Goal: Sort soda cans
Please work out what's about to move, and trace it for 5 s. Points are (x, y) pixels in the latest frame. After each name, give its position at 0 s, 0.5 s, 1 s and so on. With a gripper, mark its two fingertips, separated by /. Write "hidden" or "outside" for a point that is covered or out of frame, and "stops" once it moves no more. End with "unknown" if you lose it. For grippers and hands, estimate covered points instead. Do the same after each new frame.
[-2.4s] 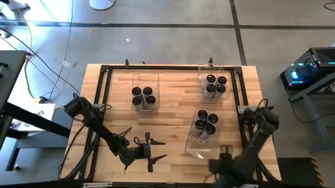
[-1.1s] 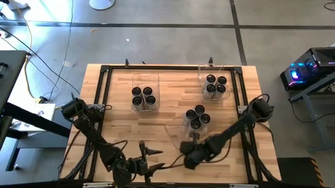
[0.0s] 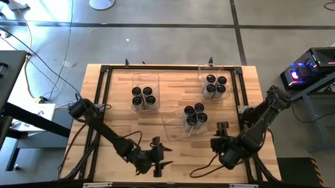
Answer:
clear plastic bin: (186, 124) (187, 123) (188, 120) (188, 120) (188, 120) (188, 118) (188, 116) (188, 116) (188, 116) (188, 116) (187, 113)
silver can with black top: (197, 112) (199, 112) (203, 115) stops
silver can with black top: (188, 114) (190, 114) (193, 114) (195, 114) (195, 114) (195, 114) (196, 112) stops
robot's left gripper: (172, 151)/(173, 162) (173, 145)/(175, 154) (168, 131)/(172, 140) (164, 124)/(169, 131) (166, 127)/(170, 134) (166, 123)/(172, 129) (163, 116)/(169, 123) (160, 116)/(166, 121) (160, 115)/(166, 121) (169, 123)/(174, 129) (168, 114)/(174, 119)
robot's right gripper: (215, 142)/(214, 135) (210, 137)/(208, 130) (204, 145)/(203, 138) (199, 151)/(197, 142) (210, 141)/(209, 134) (206, 150)/(205, 143) (198, 160)/(196, 152) (229, 160)/(230, 152) (222, 130)/(225, 127) (217, 116)/(219, 114) (212, 118)/(212, 118)

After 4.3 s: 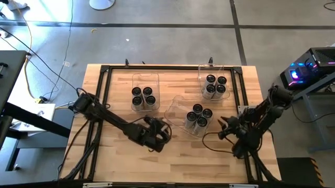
clear plastic bin: (188, 116) (188, 114) (187, 112) (183, 110) (178, 109) (174, 108) (173, 100) (172, 97) (170, 95) stops
silver can with black top: (205, 117) (204, 117) (203, 116) (196, 118) (189, 119) (183, 120) (179, 112) (179, 109) (178, 107) (177, 106) (176, 105)
silver can with black top: (200, 125) (198, 125) (196, 124) (188, 123) (180, 122) (172, 121) (169, 112) (169, 109) (167, 107) stops
silver can with black top: (196, 112) (196, 111) (196, 110) (191, 110) (186, 110) (181, 111) (179, 103) (179, 100) (177, 98) stops
silver can with black top: (190, 120) (189, 118) (188, 116) (182, 114) (177, 112) (171, 111) (169, 102) (169, 99) (167, 98) stops
robot's left gripper: (164, 117)/(169, 123) (170, 119)/(175, 125) (166, 109)/(171, 115) (171, 116)/(175, 124) (153, 130)/(155, 140) (139, 131)/(144, 138) (144, 132)/(148, 138) (130, 131)/(135, 136) (128, 126)/(134, 131) (128, 123)/(134, 128) (140, 126)/(144, 132)
robot's right gripper: (218, 120)/(221, 117) (215, 116)/(215, 116) (208, 122)/(208, 122) (207, 121)/(207, 121) (198, 125)/(198, 125) (188, 127)/(188, 127) (184, 117)/(184, 117) (186, 108)/(186, 108) (183, 101)/(183, 101) (184, 96)/(184, 96) (189, 107)/(189, 107)

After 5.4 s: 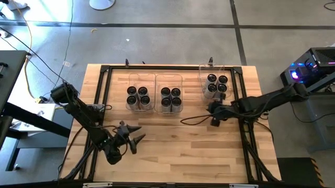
clear plastic bin: (214, 82) (214, 82) (214, 82) (214, 86) (212, 91) (206, 97) (199, 102) stops
silver can with black top: (210, 83) (210, 83) (210, 83) (209, 81) (205, 82) (198, 88) (190, 93) stops
silver can with black top: (221, 84) (221, 84) (221, 84) (219, 83) (215, 84) (207, 89) (200, 93) stops
silver can with black top: (210, 91) (210, 91) (210, 91) (208, 92) (205, 95) (199, 102) (191, 110) (190, 111) stops
silver can with black top: (220, 91) (220, 91) (220, 91) (218, 92) (214, 95) (208, 101) (200, 106) (199, 108) stops
robot's left gripper: (142, 127)/(145, 135) (142, 126)/(146, 133) (143, 124)/(147, 132) (143, 125)/(147, 132) (143, 125)/(147, 132) (143, 125)/(147, 132) (143, 125)/(147, 132) (143, 125)/(147, 132) (143, 125)/(147, 132) (147, 124)/(151, 131) (150, 123)/(154, 131)
robot's right gripper: (206, 109)/(207, 106) (209, 103)/(212, 97) (209, 104)/(211, 98) (209, 102)/(209, 101) (201, 109)/(201, 109) (196, 115)/(196, 115) (190, 123)/(190, 123) (189, 125)/(189, 121) (196, 123)/(196, 117) (197, 87)/(198, 84) (195, 81)/(195, 81)

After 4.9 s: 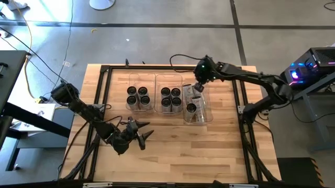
clear plastic bin: (197, 103) (197, 104) (197, 105) (197, 105) (198, 107) (198, 110) (198, 111) (198, 110) (197, 109) (197, 109) (199, 112)
silver can with black top: (188, 94) (189, 95) (189, 96) (189, 96) (190, 98) (192, 101) (192, 103) stops
silver can with black top: (198, 94) (199, 96) (199, 96) (199, 96) (201, 99) (202, 103) (203, 104) stops
silver can with black top: (190, 112) (190, 113) (190, 113) (190, 113) (190, 116) (190, 119) (190, 120) stops
silver can with black top: (199, 109) (199, 111) (199, 111) (199, 111) (199, 113) (199, 117) (199, 118) (199, 117) (199, 117) (199, 116) (200, 119)
robot's right gripper: (196, 80)/(196, 79) (198, 85)/(198, 85) (199, 88)/(199, 88) (197, 84)/(197, 84) (198, 90)/(198, 90) (199, 95)/(199, 95) (201, 105)/(201, 105) (200, 114)/(199, 107) (200, 108)/(200, 101) (195, 106)/(195, 99) (197, 111)/(196, 105)

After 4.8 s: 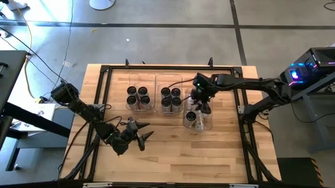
clear plastic bin: (197, 109) (200, 115) (202, 121) (204, 129) (207, 137) (208, 140) stops
silver can with black top: (191, 103) (194, 108) (196, 113) (198, 122) (199, 130) (200, 134) stops
silver can with black top: (202, 104) (205, 110) (207, 115) (209, 123) (212, 132) (213, 135) stops
silver can with black top: (190, 120) (192, 125) (193, 131) (195, 140) (198, 149) (198, 152) stops
silver can with black top: (199, 116) (202, 124) (205, 131) (207, 140) (209, 150) (211, 155) stops
robot's left gripper: (150, 124)/(154, 131) (149, 123)/(154, 130) (149, 121)/(153, 129) (149, 121)/(153, 129) (149, 118)/(153, 125) stops
robot's right gripper: (196, 110)/(194, 104) (201, 116)/(200, 111) (206, 127)/(204, 120) (211, 142)/(208, 135) (215, 155)/(212, 147) (219, 167)/(216, 159) (223, 176)/(218, 168) (221, 153)/(220, 143) (223, 139)/(225, 131) (219, 154)/(219, 146) (217, 129)/(222, 123)

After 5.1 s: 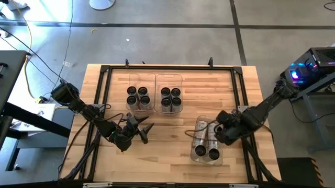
clear plastic bin: (208, 140) (208, 140) (208, 140) (209, 140) (209, 140) (209, 140) (210, 140) (210, 140) (211, 139) (214, 137) (215, 136)
silver can with black top: (200, 134) (200, 134) (200, 133) (200, 133) (200, 133) (200, 133) (200, 134) (200, 134) (201, 134) (204, 133) (208, 130)
silver can with black top: (213, 135) (213, 135) (213, 135) (213, 135) (213, 135) (213, 135) (214, 135) (214, 134) (215, 133) (218, 132) (216, 123)
silver can with black top: (198, 152) (199, 152) (199, 152) (199, 152) (199, 152) (199, 152) (202, 152) (204, 153) (206, 153) (210, 152) (211, 151)
silver can with black top: (211, 155) (212, 155) (212, 155) (213, 155) (213, 155) (213, 155) (215, 154) (217, 153) (219, 152) (223, 150) (224, 149)
robot's right gripper: (218, 128)/(223, 122) (212, 130)/(219, 124) (209, 130)/(216, 125) (209, 130)/(217, 125) (209, 130)/(217, 126) (210, 133)/(219, 127) (209, 132)/(217, 127) (207, 131)/(215, 126) (207, 131)/(214, 126) (211, 126)/(218, 122) (210, 120)/(216, 115)

